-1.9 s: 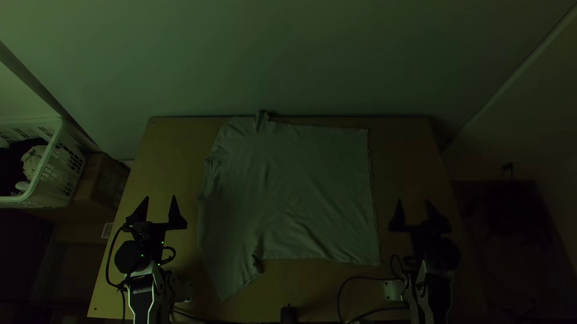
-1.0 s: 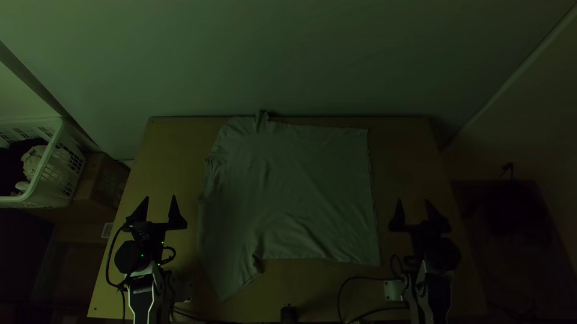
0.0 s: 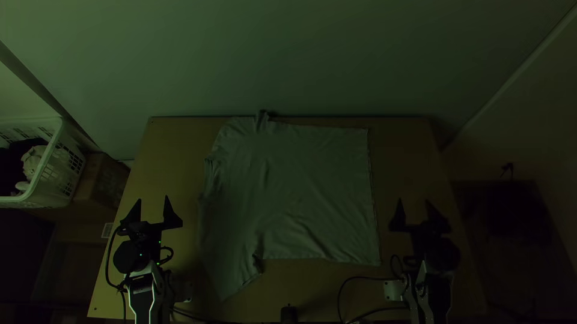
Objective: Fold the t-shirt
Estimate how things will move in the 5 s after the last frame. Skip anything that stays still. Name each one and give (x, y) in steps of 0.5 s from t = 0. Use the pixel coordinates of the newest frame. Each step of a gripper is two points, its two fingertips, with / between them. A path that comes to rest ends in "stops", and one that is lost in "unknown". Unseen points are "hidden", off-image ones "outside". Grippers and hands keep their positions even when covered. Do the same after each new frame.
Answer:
robot's left gripper: (141, 199)/(170, 196) (140, 195)/(170, 193) (126, 147)/(160, 147) (156, 97)/(187, 101) (189, 91)/(215, 95) (204, 104)/(226, 108) (211, 118)/(231, 122) (216, 124)/(236, 128) (217, 124)/(236, 128) (214, 120)/(234, 123) (212, 119)/(232, 123)
robot's right gripper: (398, 198)/(426, 199) (409, 190)/(441, 192) (420, 147)/(455, 147) (411, 107)/(444, 106) (387, 92)/(416, 92) (374, 101)/(398, 102) (367, 105)/(390, 107) (366, 107)/(389, 109) (361, 120)/(382, 123) (355, 126)/(375, 130) (353, 127)/(372, 131)

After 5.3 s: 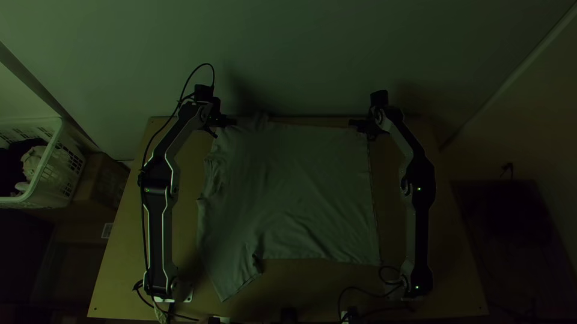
robot's left gripper: (212, 119)/(232, 122) (203, 116)/(223, 117) (211, 125)/(211, 125) (208, 137)/(208, 137) (203, 150)/(203, 150) (201, 164)/(201, 164) (202, 173)/(202, 173) (192, 182)/(214, 183) (183, 182)/(208, 184) (180, 227)/(207, 226) (185, 253)/(212, 250)
robot's right gripper: (352, 127)/(372, 132) (351, 116)/(370, 121) (351, 129)/(370, 132) (354, 134)/(375, 136) (354, 146)/(376, 148) (356, 158)/(379, 160) (356, 170)/(379, 171) (358, 182)/(381, 182) (374, 178)/(400, 179) (380, 198)/(408, 199) (375, 205)/(402, 209)

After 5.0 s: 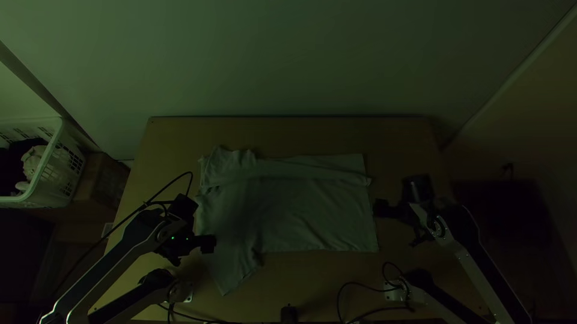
grey t-shirt: (281, 207) (281, 207) (281, 207) (282, 206) (282, 206) (282, 200) (281, 191) (281, 184) (281, 177) stops
robot's left gripper: (185, 253)/(212, 250) (194, 260)/(220, 258) (197, 261)/(222, 262) (198, 248)/(223, 248) (196, 241)/(221, 240) (189, 228)/(214, 225) (180, 209)/(205, 204) (181, 188)/(205, 183) (186, 168)/(209, 163) (190, 157)/(211, 149) (179, 155)/(194, 143)
robot's right gripper: (375, 205)/(402, 209) (372, 210)/(398, 215) (367, 217)/(393, 222) (362, 235)/(387, 239) (358, 245)/(383, 249) (357, 238)/(381, 241) (361, 213)/(386, 217) (359, 187)/(383, 191) (353, 164)/(376, 169) (357, 147)/(379, 152) (363, 131)/(384, 139)

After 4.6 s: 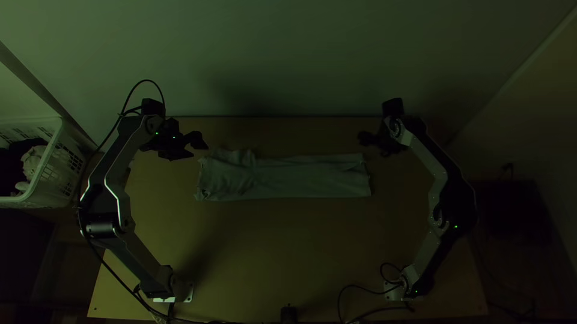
grey t-shirt: (282, 176) (282, 176) (282, 176) (282, 176) (282, 176) (279, 176) (230, 176) (214, 174) (227, 171) (245, 174) (253, 176)
robot's left gripper: (190, 156)/(210, 147) (177, 157)/(190, 146) (178, 178)/(189, 168) (192, 186)/(203, 177) (215, 180)/(228, 173) (208, 181)/(225, 176) (154, 176)/(174, 169) (140, 169)/(163, 165) (182, 150)/(207, 153) (229, 156)/(252, 160) (255, 164)/(277, 170)
robot's right gripper: (361, 143)/(383, 148) (366, 127)/(387, 135) (376, 114)/(399, 122) (379, 121)/(403, 127) (378, 126)/(402, 132) (374, 135)/(398, 140) (373, 139)/(396, 143) (376, 144)/(399, 149) (386, 148)/(409, 153) (390, 152)/(413, 158) (389, 159)/(413, 165)

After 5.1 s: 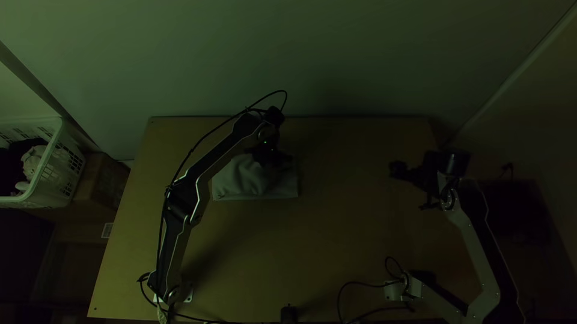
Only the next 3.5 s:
robot's left gripper: (264, 164)/(286, 169) (274, 156)/(297, 162) (223, 119)/(249, 123) (160, 130)/(191, 132) (132, 162)/(166, 164) (116, 186)/(151, 182) (140, 199)/(170, 196) (139, 199)/(169, 196)
robot's right gripper: (387, 162)/(410, 168) (384, 161)/(407, 166) (405, 129)/(435, 129) (431, 118)/(470, 117) (434, 153)/(475, 150) (425, 178)/(465, 175) (407, 188)/(440, 187) (399, 194)/(427, 196)

